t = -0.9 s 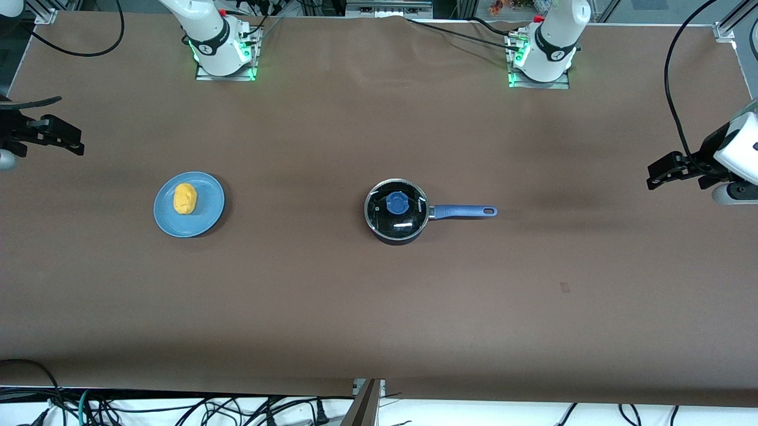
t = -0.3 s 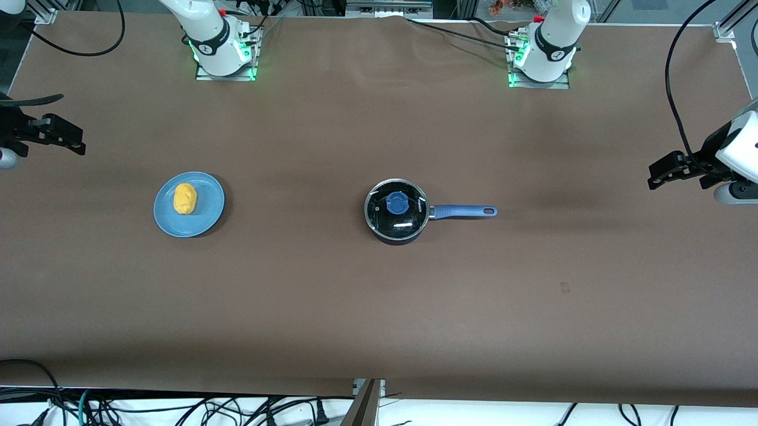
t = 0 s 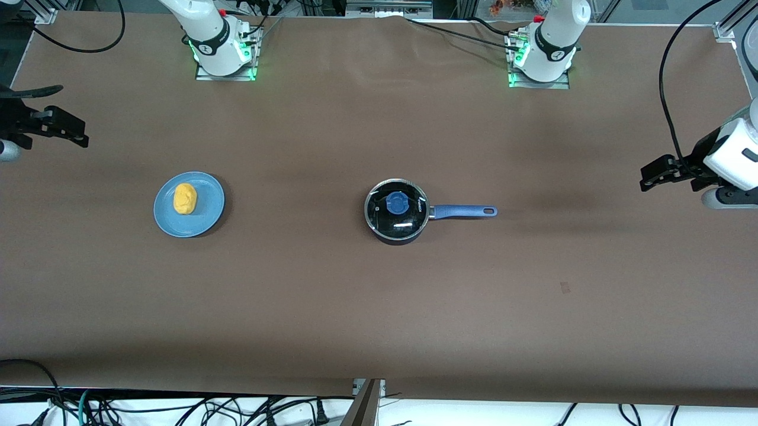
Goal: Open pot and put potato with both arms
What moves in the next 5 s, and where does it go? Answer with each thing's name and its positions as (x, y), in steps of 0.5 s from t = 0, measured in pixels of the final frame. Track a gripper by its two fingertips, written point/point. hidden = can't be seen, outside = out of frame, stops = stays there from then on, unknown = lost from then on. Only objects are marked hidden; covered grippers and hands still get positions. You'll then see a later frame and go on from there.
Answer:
glass lid with blue knob: (396, 209) (396, 209) (396, 209) (396, 209) (396, 209) (396, 209) (396, 209) (396, 209) (397, 211) (411, 222) (462, 239)
robot's left gripper: (642, 187)/(689, 187) (548, 184)/(591, 184) (422, 208)/(459, 203) (394, 219)/(429, 212) (379, 211)/(412, 205) (381, 211)/(414, 206) (382, 209)/(410, 204) (386, 207)/(405, 204) (387, 207)/(404, 205) (398, 222)/(414, 218) (462, 241)/(479, 242)
robot's right gripper: (32, 145)/(84, 144) (45, 144)/(94, 144) (49, 146)/(98, 145) (64, 157)/(110, 157) (94, 186)/(134, 185) (136, 211)/(170, 211) (155, 209)/(187, 208) (169, 207)/(199, 206) (172, 204)/(202, 203) (180, 203)/(197, 202) (164, 208)/(183, 207)

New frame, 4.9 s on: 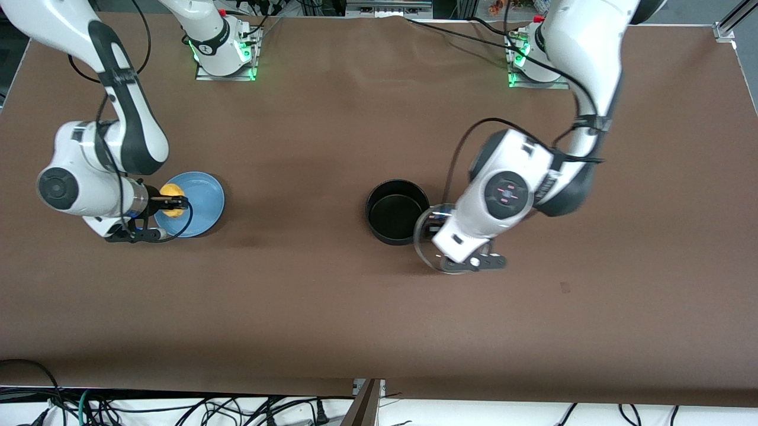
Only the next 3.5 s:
yellow potato: (172, 200) (259, 203) (342, 206) (389, 209) (397, 215) stops
glass lid with blue knob: (448, 239) (513, 238) (567, 236) (565, 228) stops
robot's left gripper: (440, 237)/(457, 236) (542, 246)/(560, 249) (561, 231)/(576, 234) (558, 224)/(575, 228) (553, 224)/(584, 231) (576, 229)/(612, 237) (628, 186)/(676, 194) (631, 183)/(679, 190)
robot's right gripper: (166, 206)/(184, 206) (214, 212)/(235, 211) (336, 209)/(355, 212) (380, 211)/(399, 213) (389, 210)/(406, 212) (371, 207)/(404, 211) (273, 217)/(313, 218) (129, 212)/(174, 211)

